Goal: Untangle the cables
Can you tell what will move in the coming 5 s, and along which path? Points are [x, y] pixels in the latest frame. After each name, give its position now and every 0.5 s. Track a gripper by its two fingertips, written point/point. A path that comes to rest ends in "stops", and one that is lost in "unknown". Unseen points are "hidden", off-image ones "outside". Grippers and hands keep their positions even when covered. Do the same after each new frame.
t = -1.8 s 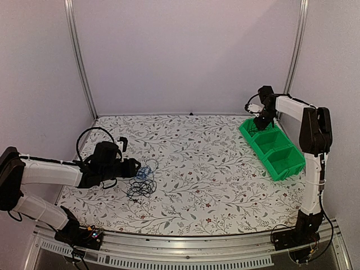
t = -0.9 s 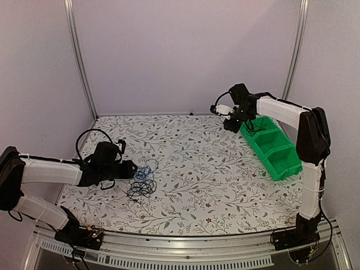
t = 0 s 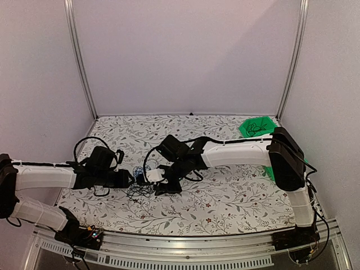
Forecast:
thin black cable: [141, 188] [141, 188] [141, 188] [141, 189] [140, 189] [137, 184] [136, 165] [136, 158] [138, 145] [180, 81] [217, 70]
robot's left gripper: [127, 181]/[134, 180] [124, 186]/[132, 185] [124, 203]/[130, 200] [119, 193]/[125, 190] [119, 190]/[126, 187] [119, 186]/[126, 183] [120, 165]/[129, 165] [123, 153]/[133, 156] [142, 167]/[144, 167] [142, 176]/[142, 176] [140, 169]/[145, 170]
robot's right gripper: [156, 195]/[155, 189] [146, 194]/[145, 187] [145, 198]/[144, 190] [140, 207]/[139, 199] [137, 202]/[137, 199] [133, 187]/[133, 186] [136, 138]/[136, 138] [138, 129]/[138, 128] [143, 113]/[144, 112] [186, 42]/[187, 42] [212, 50]/[213, 49]

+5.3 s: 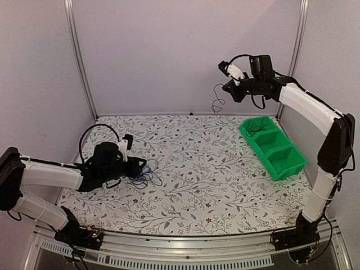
thin black cable: [217, 101] [251, 114] [256, 120] [255, 126] [254, 128] stops
robot's left gripper: [138, 161]/[146, 162] [136, 159]/[144, 160] [135, 161]/[143, 162] [135, 162]/[143, 163] [134, 163]/[142, 164] [134, 163]/[142, 164] [133, 163]/[141, 164] [128, 161]/[137, 162] [113, 164]/[122, 161] [113, 185]/[121, 181] [121, 185]/[121, 185]
robot's right gripper: [224, 88]/[225, 88] [255, 92]/[256, 92] [259, 101]/[259, 101] [258, 116]/[258, 115] [257, 126]/[257, 126] [259, 129]/[260, 129] [259, 126]/[261, 125] [255, 118]/[261, 115] [202, 135]/[205, 128] [160, 167]/[162, 159] [154, 169]/[155, 161]

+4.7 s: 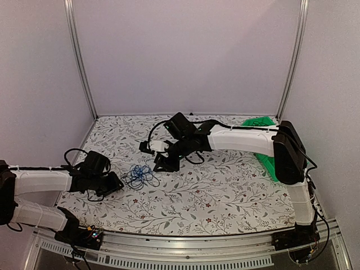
long dark cable: [137, 179] [137, 174] [137, 168] [135, 162] [131, 157] [129, 154] [124, 154] [126, 159] [120, 157] [113, 147] [96, 113]
robot's left gripper: [117, 188]/[123, 185] [120, 174]/[120, 174] [123, 146]/[123, 146] [124, 142]/[124, 142] [98, 110]/[99, 110] [92, 101]/[92, 101] [85, 99]/[85, 99] [96, 119]/[97, 119] [89, 111]/[90, 111] [81, 92]/[82, 92] [50, 17]/[50, 16]
robot's right gripper: [156, 170]/[157, 162] [152, 170]/[154, 160] [134, 148]/[139, 134] [134, 154]/[135, 152] [140, 153]/[140, 153] [144, 161]/[148, 157] [144, 169]/[144, 163] [141, 164]/[141, 148] [138, 173]/[141, 159] [135, 181]/[136, 176] [135, 178]/[135, 177]

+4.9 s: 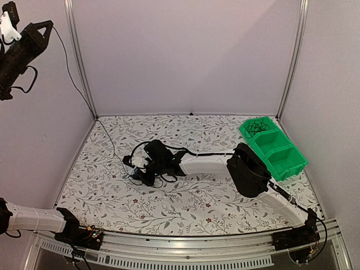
long dark cable: [98, 115] [82, 100] [94, 124] [100, 132] [101, 133] [99, 132] [106, 133] [137, 124] [193, 93] [225, 100] [262, 108]
dark navy cable: [142, 176] [142, 177] [138, 169] stops
blue cable: [143, 174] [143, 174] [144, 167] stops
robot's left gripper: [53, 23]/[53, 23] [55, 19]/[55, 19] [67, 40]/[67, 40] [79, 51]/[79, 51] [78, 50]/[78, 50] [78, 50]/[79, 50] [80, 52]/[80, 52] [89, 84]/[89, 84] [122, 136]/[129, 134] [126, 134]/[132, 133] [133, 139]/[139, 138]
robot's right gripper: [135, 178]/[135, 177] [137, 183]/[140, 173] [115, 145]/[120, 130] [117, 148]/[123, 137] [117, 147]/[122, 137] [116, 150]/[119, 143] [118, 148]/[118, 143] [135, 131]/[135, 131] [195, 79]/[195, 78] [240, 84]/[241, 84] [272, 94]/[273, 93]

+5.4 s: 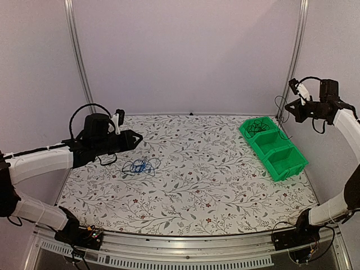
long dark cable: [282, 118] [279, 128] [277, 135] [275, 141] [272, 145] [271, 147] [271, 146] [271, 146] [271, 146] hidden hidden
robot's left gripper: [136, 139]/[142, 138] [137, 139]/[143, 137] [137, 139]/[143, 137] [138, 140]/[144, 138] [138, 143]/[144, 141] [137, 147]/[144, 145] [134, 148]/[141, 147] [129, 160]/[134, 159] [134, 154]/[142, 153] [142, 162]/[147, 161] [145, 153]/[145, 153]
robot's right gripper: [286, 107]/[286, 107] [287, 117]/[287, 117] [287, 122]/[287, 122] [283, 137]/[283, 137] [276, 141]/[276, 140] [273, 146]/[274, 146] [273, 133]/[277, 128] [229, 139]/[231, 133] [177, 152]/[179, 147] [174, 155]/[177, 150] [166, 158]/[170, 151]

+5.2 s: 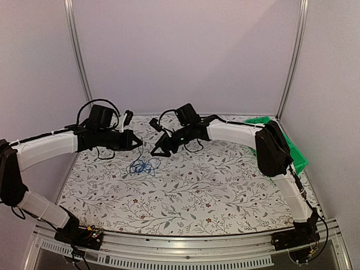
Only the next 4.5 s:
dark navy cable: [137, 160] [134, 151] [134, 143] [133, 135] [136, 135] stops
robot's left gripper: [141, 144]/[142, 144] [136, 121]/[136, 121] [129, 111]/[129, 111] [136, 120]/[136, 120] [137, 120]/[138, 119] [138, 121]/[138, 121] [138, 122]/[138, 122] stops
robot's right gripper: [152, 155]/[157, 147] [140, 167]/[143, 162] [152, 170]/[156, 165] [149, 140]/[152, 128] [147, 147]/[149, 138] [145, 145]/[147, 139] [144, 144]/[145, 140] [145, 147]/[145, 145] stops

